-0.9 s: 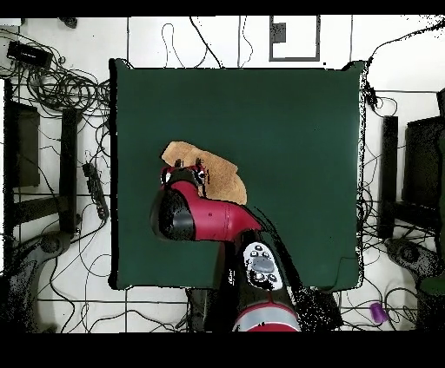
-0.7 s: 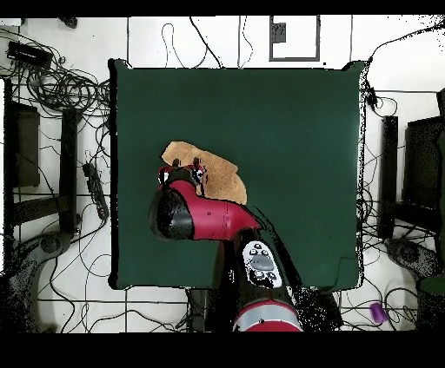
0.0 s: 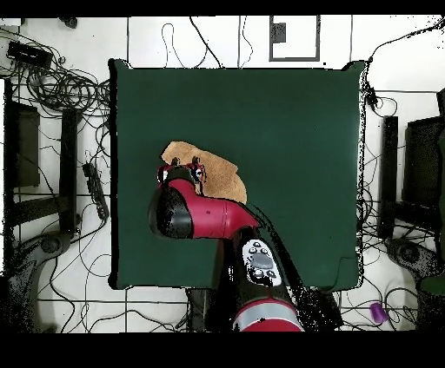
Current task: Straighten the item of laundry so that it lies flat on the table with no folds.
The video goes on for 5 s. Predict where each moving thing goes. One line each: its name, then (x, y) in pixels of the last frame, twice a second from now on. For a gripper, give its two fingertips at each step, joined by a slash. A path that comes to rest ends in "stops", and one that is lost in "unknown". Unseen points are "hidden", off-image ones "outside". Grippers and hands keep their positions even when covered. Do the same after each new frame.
gripper: (181, 158)/(195, 157) (175, 151)/(190, 150) (174, 144)/(188, 143) (171, 139)/(186, 137) (171, 136)/(186, 133) (181, 137)/(196, 133) (196, 134)/(210, 131) (209, 137)/(223, 133) (209, 150)/(223, 146) (217, 164)/(231, 160) (228, 172)/(242, 168)

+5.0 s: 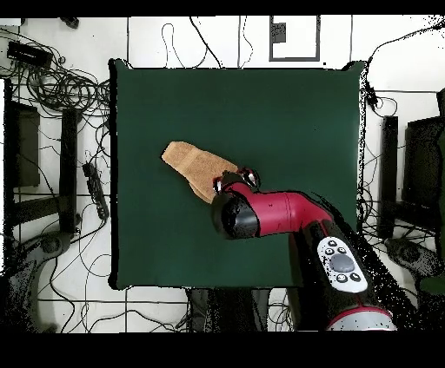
gripper: (230, 172)/(244, 168) (231, 172)/(244, 169) (227, 174)/(241, 170) (228, 179)/(241, 175) (227, 183)/(240, 179) (225, 188)/(239, 184) (220, 203)/(233, 199) (219, 213)/(232, 209) (216, 219)/(229, 215) (215, 219)/(228, 215) (215, 208)/(228, 204)

